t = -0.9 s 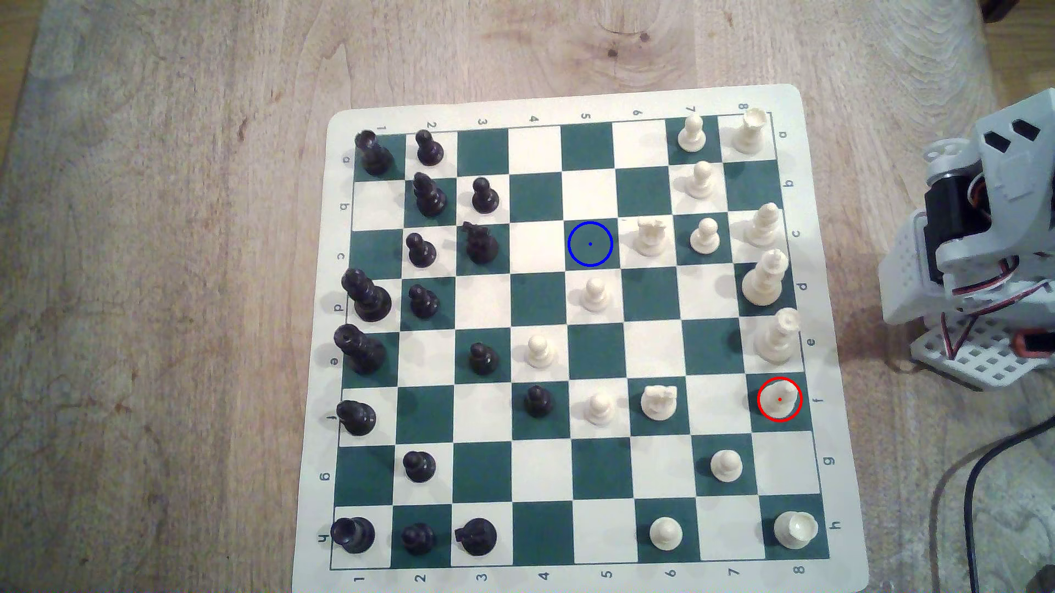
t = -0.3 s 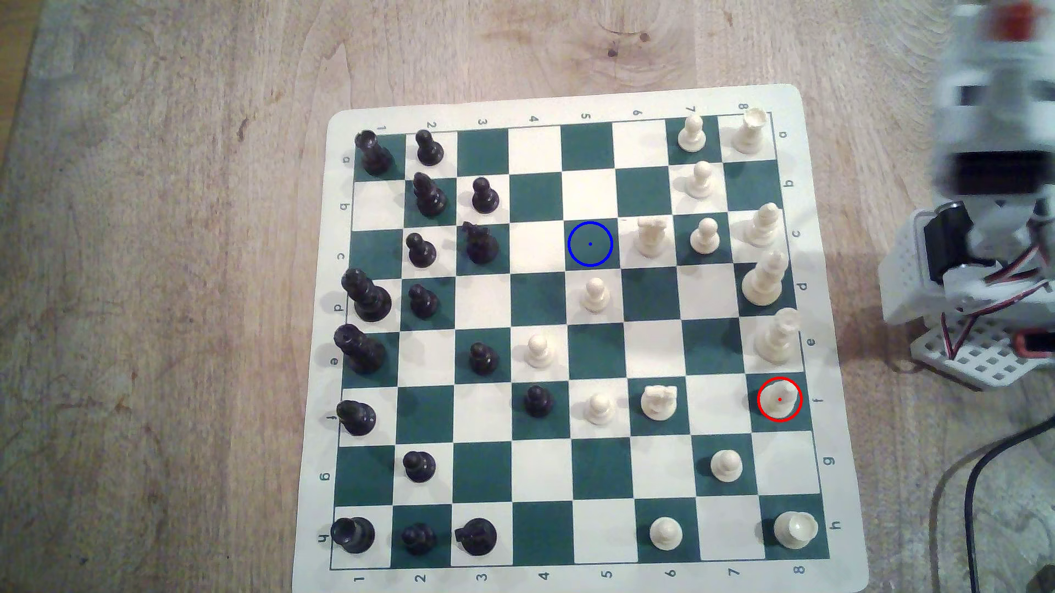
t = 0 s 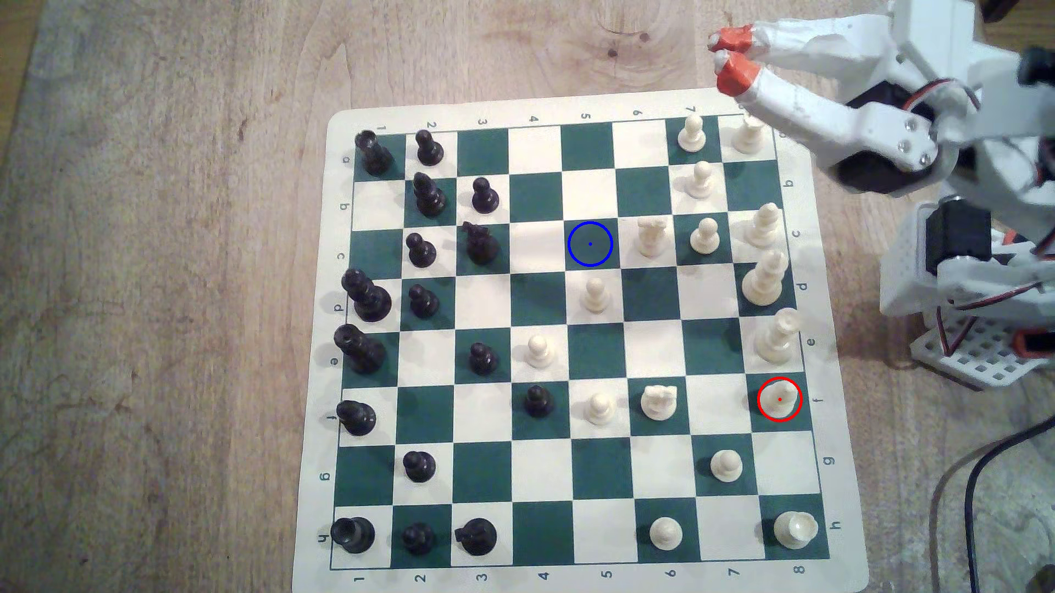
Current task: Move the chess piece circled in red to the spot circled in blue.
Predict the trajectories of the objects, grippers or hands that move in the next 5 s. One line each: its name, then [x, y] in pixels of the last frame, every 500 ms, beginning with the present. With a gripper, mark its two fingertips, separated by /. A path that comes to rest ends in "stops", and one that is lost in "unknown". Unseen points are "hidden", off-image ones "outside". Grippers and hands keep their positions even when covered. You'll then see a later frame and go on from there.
gripper: [685, 99]/[685, 99] [694, 255]/[692, 249] [800, 356]/[780, 328] [817, 374]/[798, 352] [808, 396]/[790, 376] [796, 404]/[779, 384] [797, 407]/[781, 389] [803, 407]/[793, 396] [808, 404]/[800, 395] [786, 368]/[780, 357] [672, 272]/[671, 260]

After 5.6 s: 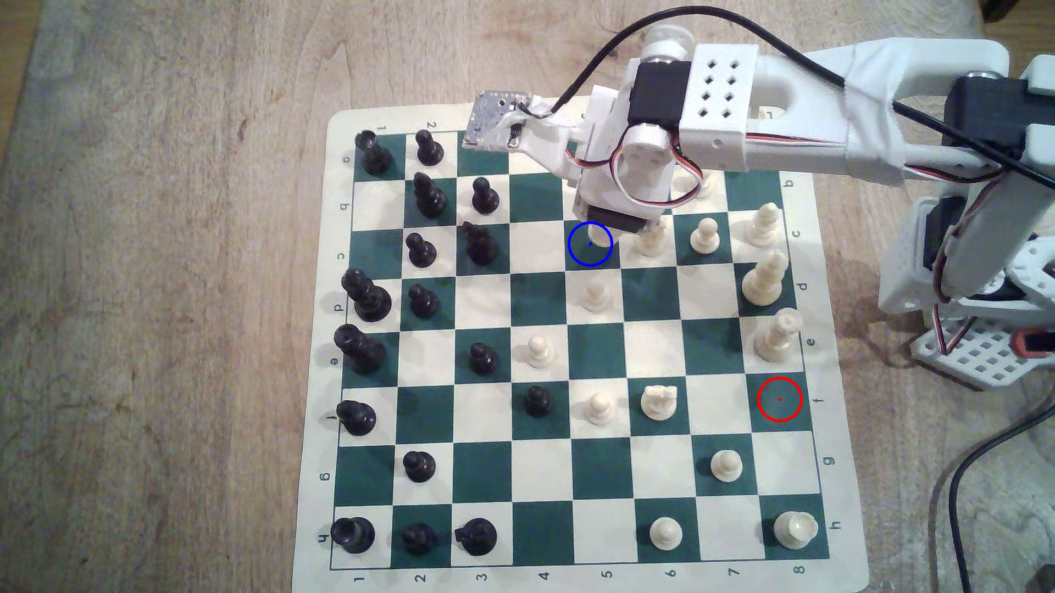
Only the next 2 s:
gripper: [610, 236]/[611, 225] [597, 242]/[597, 232] [591, 250]/[591, 239] [594, 248]/[595, 237] [604, 252]/[604, 242]

